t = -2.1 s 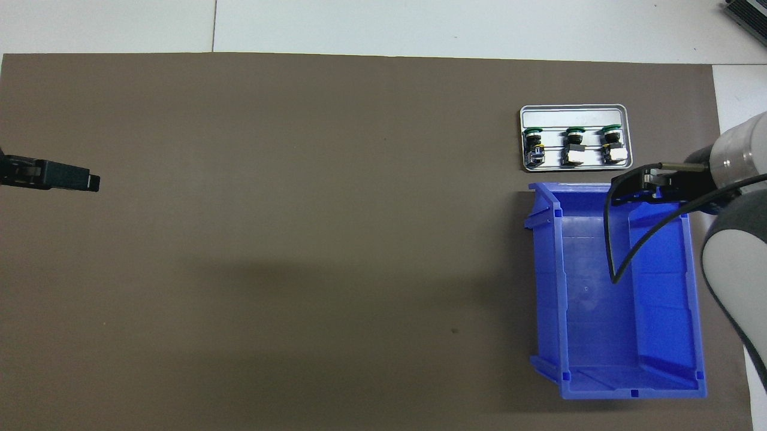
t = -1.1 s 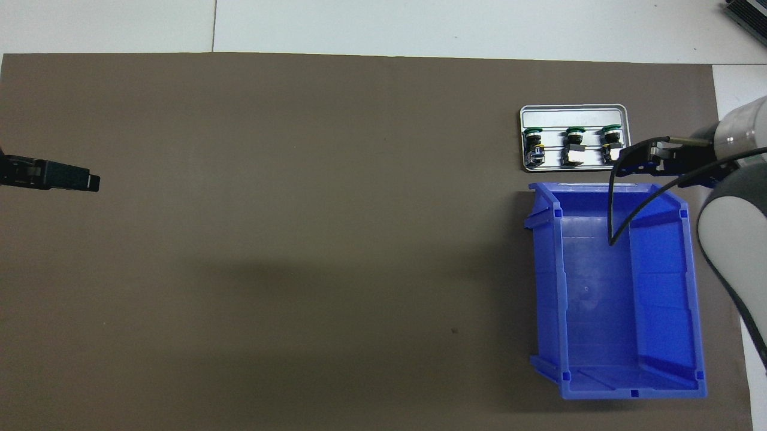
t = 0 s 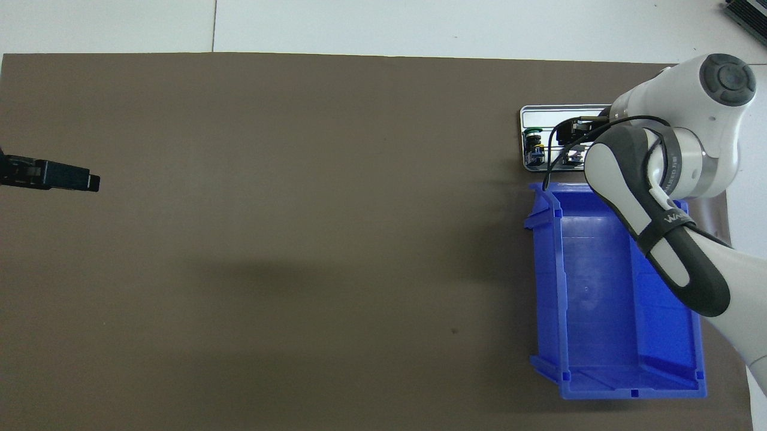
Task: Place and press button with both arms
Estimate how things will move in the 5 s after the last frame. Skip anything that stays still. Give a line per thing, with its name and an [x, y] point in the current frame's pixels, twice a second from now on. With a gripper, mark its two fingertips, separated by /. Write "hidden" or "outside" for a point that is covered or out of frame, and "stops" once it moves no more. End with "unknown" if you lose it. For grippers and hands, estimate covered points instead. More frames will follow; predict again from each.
green-capped push button: [575, 146] [575, 146] [576, 143] [580, 135] [585, 128] hidden hidden hidden hidden hidden [321, 220]
robot's left gripper: [91, 181]/[32, 177] [91, 181]/[32, 177] [91, 181]/[32, 177] [91, 181]/[32, 177] [91, 181]/[32, 177] [91, 181]/[32, 177] [91, 181]/[32, 177] [91, 181]/[32, 177] [91, 181]/[32, 177] [96, 182]/[37, 176] [115, 182]/[57, 173]
robot's right gripper: [599, 143]/[561, 140] [592, 150]/[557, 148] [579, 156]/[561, 156] [588, 145]/[570, 142] [498, 165]/[482, 153] [407, 193]/[399, 174] [349, 206]/[346, 187] [320, 223]/[318, 204] [312, 231]/[310, 213] [317, 232]/[316, 196] [349, 213]/[339, 169]

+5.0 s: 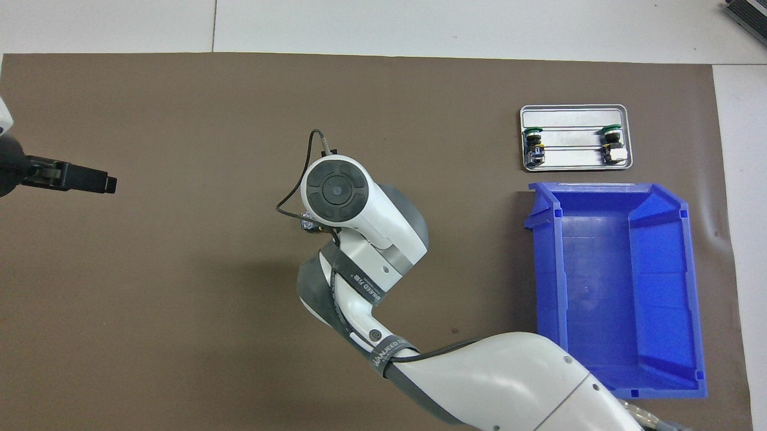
robot's left gripper: [117, 181]/[59, 173] [217, 181]/[167, 160] [279, 186]/[250, 146] [308, 221]/[292, 178] [327, 230]/[315, 190] [329, 232]/[317, 193] [335, 240]/[324, 204] [339, 238]/[329, 205] [339, 230]/[333, 208] stops
robot's right gripper: [351, 212]/[341, 169] [446, 212]/[417, 173] [564, 193]/[517, 171] [653, 195]/[592, 189] [696, 192]/[632, 192] [689, 192]/[626, 194] [689, 191]/[625, 193] [694, 188]/[629, 190] [709, 196]/[643, 196] [699, 206]/[634, 202] [702, 206]/[637, 202]

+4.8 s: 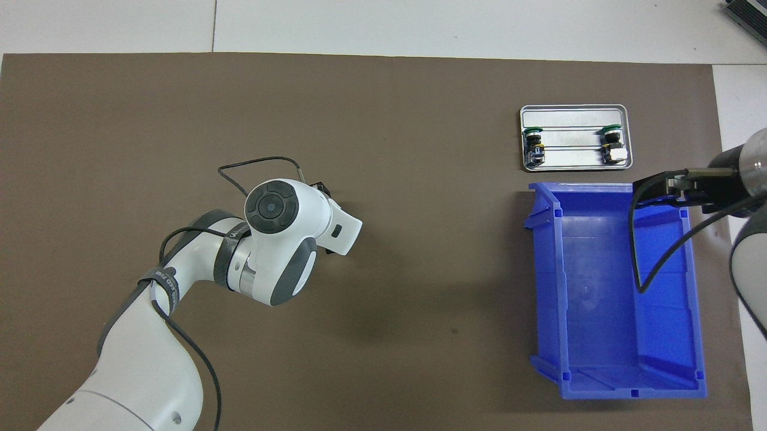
green-capped push button: hidden hidden hidden [301, 180] [271, 170] [250, 166] [256, 175] [265, 181] [296, 194] [307, 209] [311, 217]
robot's left gripper: [338, 226]/[333, 209] [334, 223]/[329, 207] [324, 204]/[318, 187] [309, 183]/[301, 167] [263, 172]/[257, 156] [255, 174]/[250, 158] [267, 182]/[262, 166] [288, 195]/[281, 178] [313, 203]/[306, 187] [320, 218]/[314, 201] [322, 220]/[316, 204]

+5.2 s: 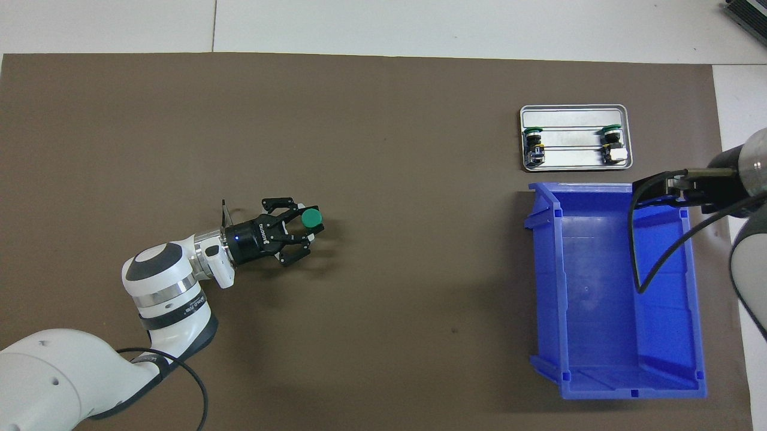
robot's left gripper: [322, 223]/[316, 207] [323, 225]/[317, 208] [323, 229]/[315, 209] [322, 235]/[311, 205] [320, 242]/[306, 204] [309, 241]/[296, 204] [268, 225]/[254, 188] [223, 191]/[202, 157] [179, 152]/[156, 120] [176, 156]/[144, 130] [218, 170]/[173, 160]

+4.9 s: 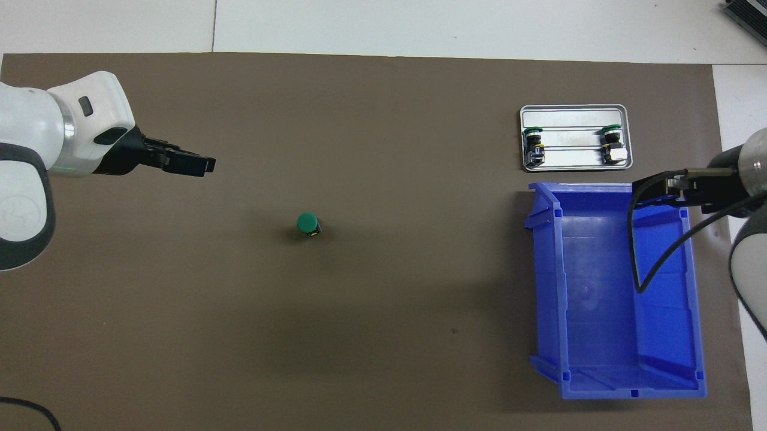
robot's left gripper: [209, 162]/[164, 146] [220, 205]/[174, 198] [215, 221]/[166, 218] [226, 212]/[220, 212] [274, 203]/[274, 203] [292, 205]/[291, 205] [303, 213]/[302, 213] [307, 215]/[307, 216] [309, 216]/[308, 216] [308, 216]/[308, 216] [294, 202]/[293, 202]
robot's right gripper: [702, 206]/[636, 202] [702, 206]/[636, 202] [702, 206]/[636, 202] [702, 206]/[636, 202] [702, 206]/[636, 202] [702, 206]/[636, 202] [699, 206]/[634, 203] [702, 206]/[636, 202] [700, 206]/[635, 202] [694, 206]/[629, 203] [665, 207]/[600, 204]

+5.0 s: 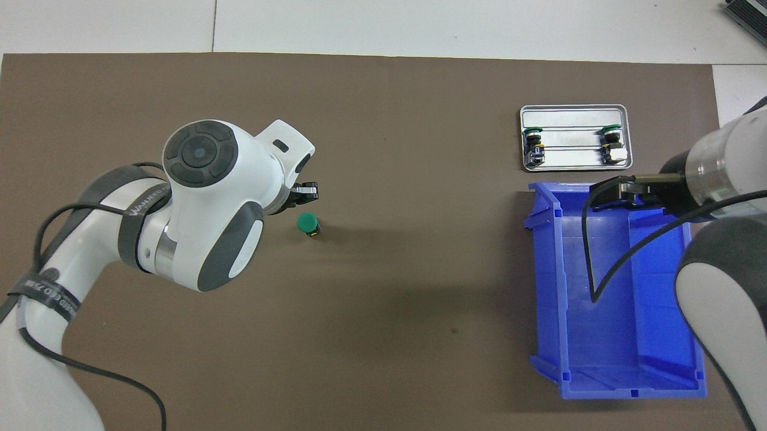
green-capped push button: [308, 224] [308, 224] [308, 224] [308, 224] [308, 224] hidden hidden hidden hidden hidden [484, 193]
robot's left gripper: [292, 200]/[292, 200] [196, 172]/[196, 172] [118, 172]/[118, 172] [130, 171]/[83, 172] [129, 173]/[66, 171] [135, 182]/[74, 181] [132, 185]/[71, 184] [133, 186]/[72, 186] [132, 187]/[72, 187] [125, 186]/[64, 187] [116, 186]/[54, 188]
robot's right gripper: [664, 207]/[599, 204] [579, 210]/[515, 206] [470, 218]/[413, 208] [391, 213]/[340, 202] [345, 229]/[299, 221] [332, 220]/[290, 215] [328, 220]/[292, 217] [318, 222]/[299, 221] [332, 199]/[313, 197] [424, 173]/[402, 171] [530, 183]/[507, 183]

